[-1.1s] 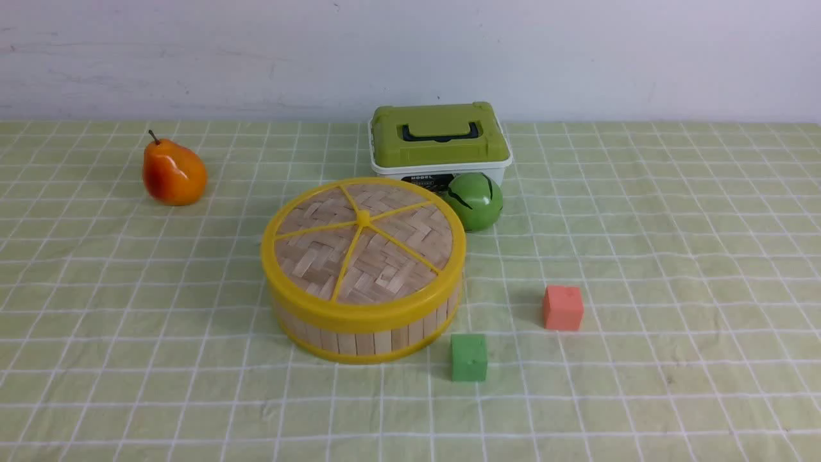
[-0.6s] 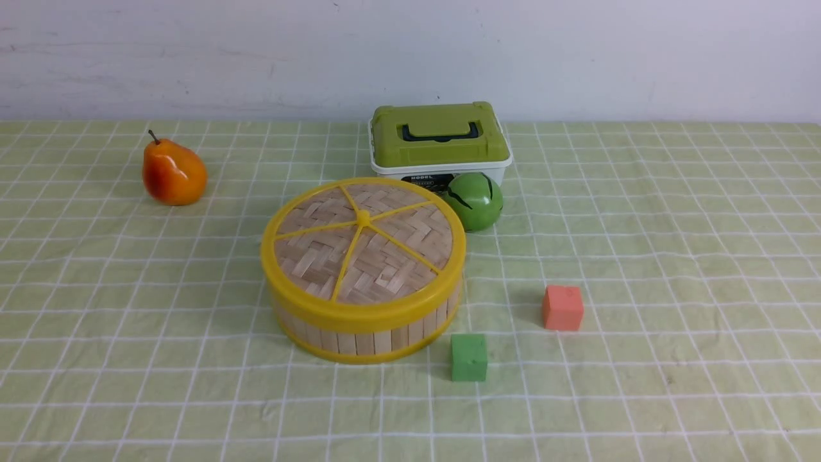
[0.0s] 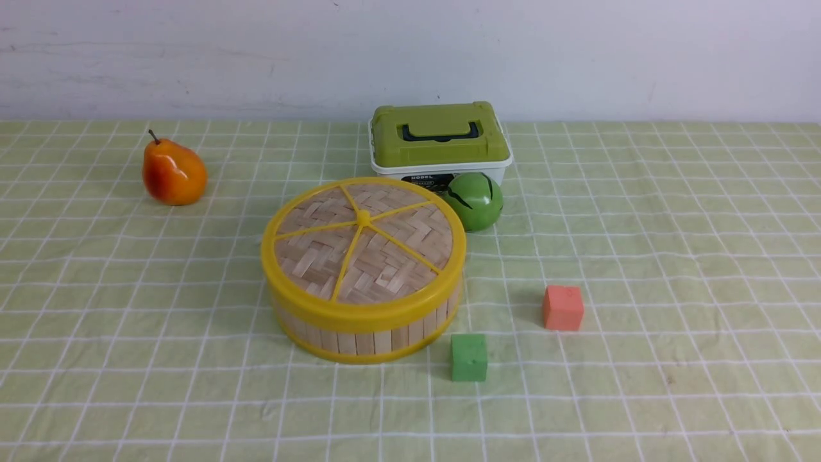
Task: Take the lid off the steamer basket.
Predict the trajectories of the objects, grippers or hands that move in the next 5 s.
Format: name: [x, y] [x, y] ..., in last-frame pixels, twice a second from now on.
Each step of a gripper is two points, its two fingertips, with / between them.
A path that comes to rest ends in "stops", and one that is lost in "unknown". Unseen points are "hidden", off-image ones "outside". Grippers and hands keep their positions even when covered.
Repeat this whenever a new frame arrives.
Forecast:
yellow-rimmed woven steamer lid: [364, 250] [364, 250] [364, 250] [364, 250] [364, 250] [364, 250] [364, 250] [364, 250] [364, 250] [191, 129] [168, 217]
robot's left gripper: outside outside outside outside [82, 105]/[82, 105] [323, 136]/[323, 136] [348, 194]/[383, 200] [354, 219]/[373, 224] [357, 218]/[368, 221] [197, 72]/[211, 75] [119, 228]/[132, 227]

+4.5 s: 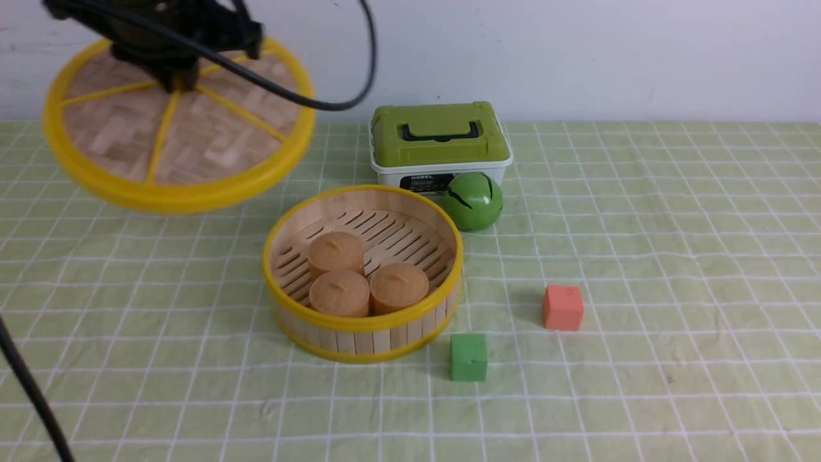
yellow-rimmed woven steamer lid: [178, 121] [167, 223] [160, 285] stops
robot's left gripper: [171, 76]/[187, 79] [128, 234]/[141, 233] [98, 201]/[135, 196] outside outside outside outside stops

